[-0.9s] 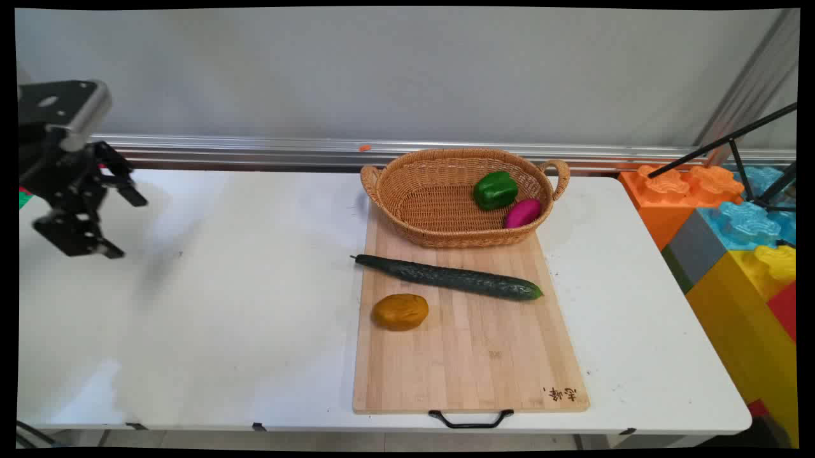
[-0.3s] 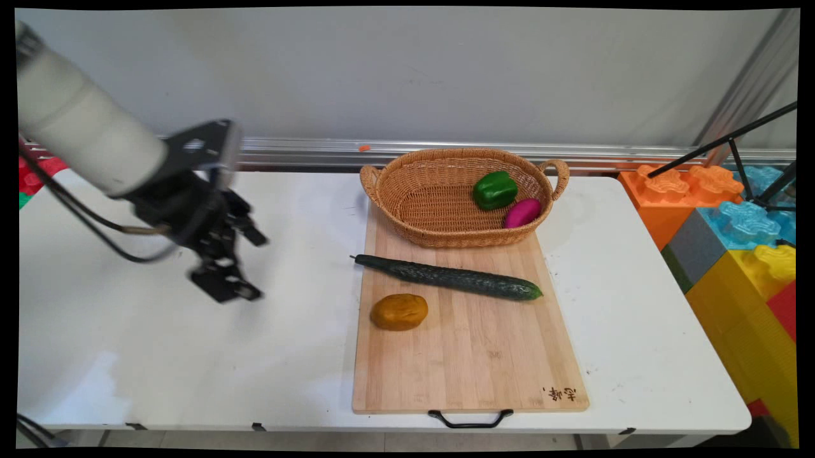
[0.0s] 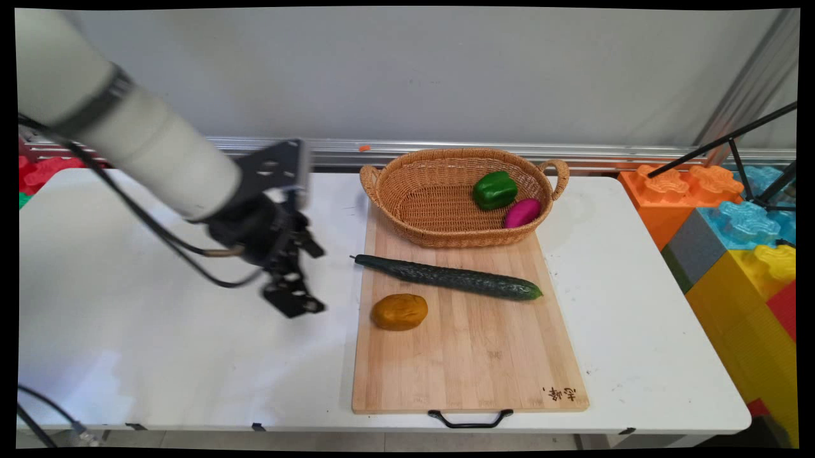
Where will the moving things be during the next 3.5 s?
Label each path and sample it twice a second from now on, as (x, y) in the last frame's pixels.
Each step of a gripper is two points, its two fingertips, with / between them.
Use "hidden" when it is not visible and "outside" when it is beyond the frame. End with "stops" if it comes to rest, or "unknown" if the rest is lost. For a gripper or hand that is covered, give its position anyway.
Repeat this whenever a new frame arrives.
yellow-brown potato: (400, 312) (400, 312) (400, 312) (405, 307) (421, 287) (450, 207) (436, 168) (412, 177)
black robot gripper: (321, 308)/(321, 253) (392, 324)/(388, 272) (400, 326)/(396, 286) (407, 320)/(404, 290) (425, 301)/(421, 273) (455, 223)/(448, 195) (442, 181)/(435, 156) (422, 184)/(415, 159)

